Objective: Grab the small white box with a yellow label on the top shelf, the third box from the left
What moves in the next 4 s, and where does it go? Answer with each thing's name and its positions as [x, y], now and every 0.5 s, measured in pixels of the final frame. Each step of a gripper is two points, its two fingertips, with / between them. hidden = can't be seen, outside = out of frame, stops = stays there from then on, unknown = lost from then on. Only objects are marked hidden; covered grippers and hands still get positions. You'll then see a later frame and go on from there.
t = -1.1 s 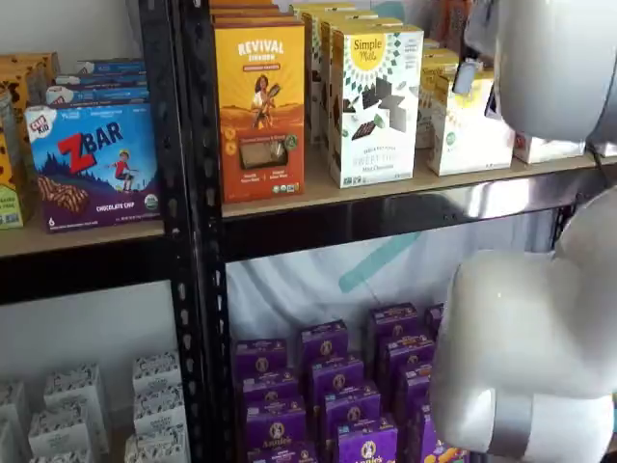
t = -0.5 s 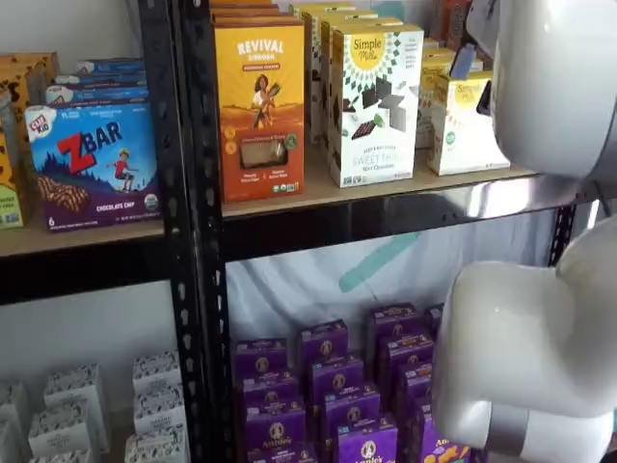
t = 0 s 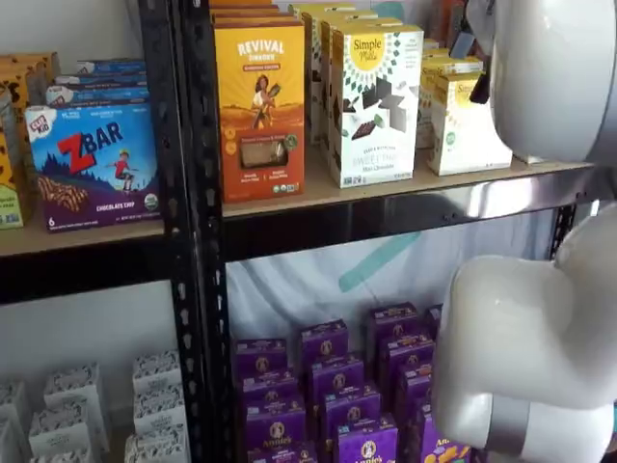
robot gripper: [456, 58]/[477, 102] [454, 66]/[476, 107] [454, 73]/[478, 112] [457, 75]/[482, 114] [459, 80]/[483, 119] [461, 84]/[482, 122] [464, 86]/[480, 125] [466, 87]/[477, 125] [469, 86]/[476, 123]

